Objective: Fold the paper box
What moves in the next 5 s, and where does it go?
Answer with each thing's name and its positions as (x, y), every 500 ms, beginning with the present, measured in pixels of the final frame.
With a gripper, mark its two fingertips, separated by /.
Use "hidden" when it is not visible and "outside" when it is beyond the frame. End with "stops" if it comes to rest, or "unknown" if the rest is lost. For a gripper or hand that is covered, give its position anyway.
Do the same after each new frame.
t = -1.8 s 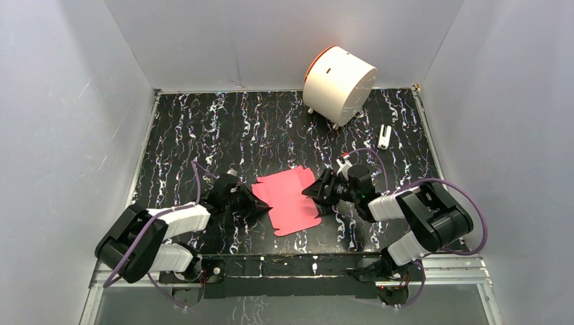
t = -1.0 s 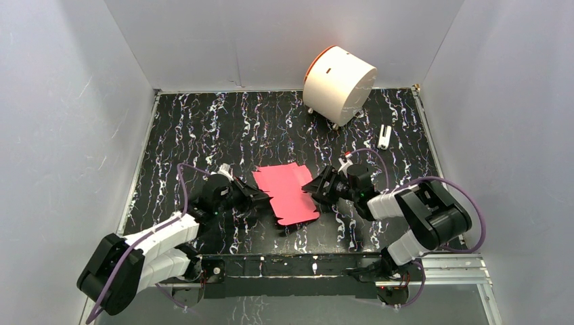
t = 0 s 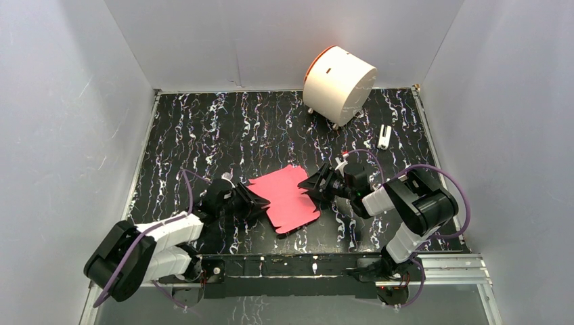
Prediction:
robot's left gripper: (266, 207)/(269, 201) (268, 202)/(271, 197) (267, 202)/(269, 199) (267, 198)/(268, 197) (267, 196)/(268, 195) (268, 195)/(268, 195) (268, 197)/(268, 196) (271, 192)/(272, 191) (272, 196)/(273, 195) (271, 200)/(272, 198) (255, 204)/(263, 198)

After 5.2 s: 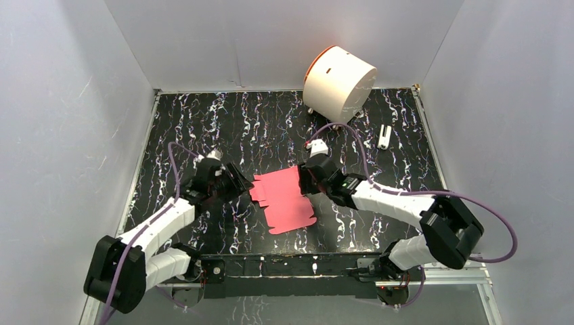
pink paper box: (284, 199) (284, 199) (284, 199) (284, 200) (287, 197) (291, 190) (291, 191) (290, 193) (288, 194) (288, 203) (286, 206)
robot's left gripper: (242, 192)/(252, 185) (243, 178)/(253, 173) (253, 178)/(258, 175) (258, 178)/(259, 178) (263, 170)/(264, 170) (271, 161)/(272, 161) (271, 161)/(272, 161) (271, 162)/(272, 163) (269, 161)/(272, 162) (259, 166)/(267, 165) (262, 193)/(269, 191)
robot's right gripper: (300, 183)/(313, 180) (304, 175)/(321, 172) (300, 172)/(319, 169) (299, 176)/(317, 171) (290, 164)/(307, 155) (292, 170)/(303, 156) (293, 163)/(296, 156) (292, 166)/(295, 159) (292, 165)/(292, 165) (299, 177)/(299, 177) (294, 181)/(294, 181)

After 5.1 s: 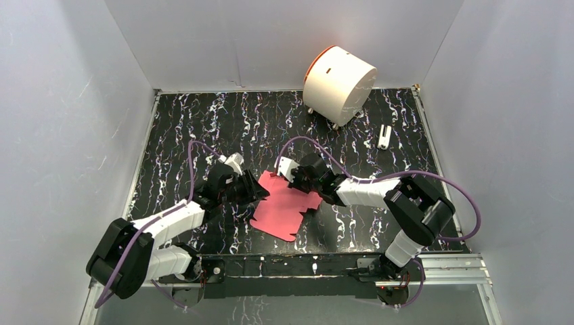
pink paper box: (285, 206) (284, 205) (283, 205) (282, 205) (282, 205) (278, 210) (275, 209) stops
robot's left gripper: (263, 195)/(269, 193) (268, 202)/(271, 200) (273, 197)/(274, 196) (274, 197)/(275, 196) (275, 196)/(276, 195) (272, 197)/(274, 196) (264, 199)/(267, 197) (261, 209)/(264, 208) stops
robot's right gripper: (294, 179)/(294, 179) (290, 175)/(290, 175) (289, 178)/(289, 178) (287, 177)/(287, 177) (282, 185)/(282, 185) (281, 188)/(281, 188) (282, 186)/(282, 186) (280, 180)/(280, 180) (269, 194)/(269, 194) stops

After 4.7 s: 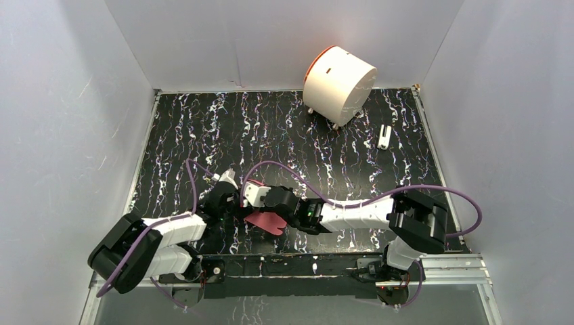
pink paper box: (273, 208) (274, 209) (274, 209) (275, 201) (276, 194) (274, 198) stops
robot's left gripper: (260, 205)/(262, 204) (262, 204)/(264, 203) (260, 202)/(263, 200) (245, 188)/(251, 185) (245, 174)/(252, 170) (249, 158)/(251, 156) (254, 165)/(256, 164) (257, 168)/(258, 167) (263, 173)/(264, 173) (260, 177)/(262, 176) (249, 182)/(252, 180)
robot's right gripper: (272, 189)/(272, 189) (271, 194)/(271, 194) (273, 188)/(273, 188) (282, 176)/(282, 176) (280, 171)/(280, 171) (281, 176)/(281, 176) stops

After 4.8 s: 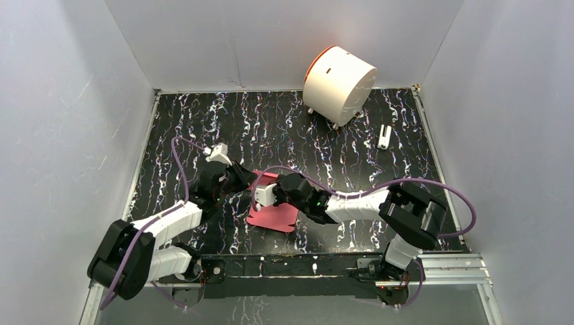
robot's left gripper: (254, 175)/(256, 174) (246, 193)/(252, 190) (253, 191)/(259, 187) (257, 188)/(261, 186) (249, 194)/(255, 190) (253, 194)/(258, 192) (258, 194)/(262, 193) (260, 196)/(263, 195) (258, 190)/(263, 189) (245, 177)/(253, 177) (243, 180)/(251, 180)

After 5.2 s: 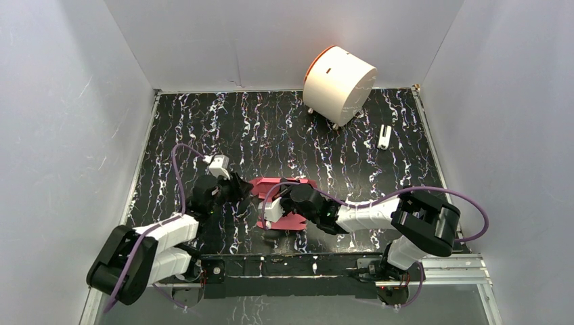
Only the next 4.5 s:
robot's left gripper: (245, 184)/(252, 184) (253, 186)/(254, 187) (260, 189)/(261, 190) (264, 190)/(265, 191) (271, 194)/(272, 194) (269, 195)/(273, 197) (256, 182)/(266, 186) (242, 187)/(252, 187) (255, 188)/(265, 191) (258, 189)/(267, 194)

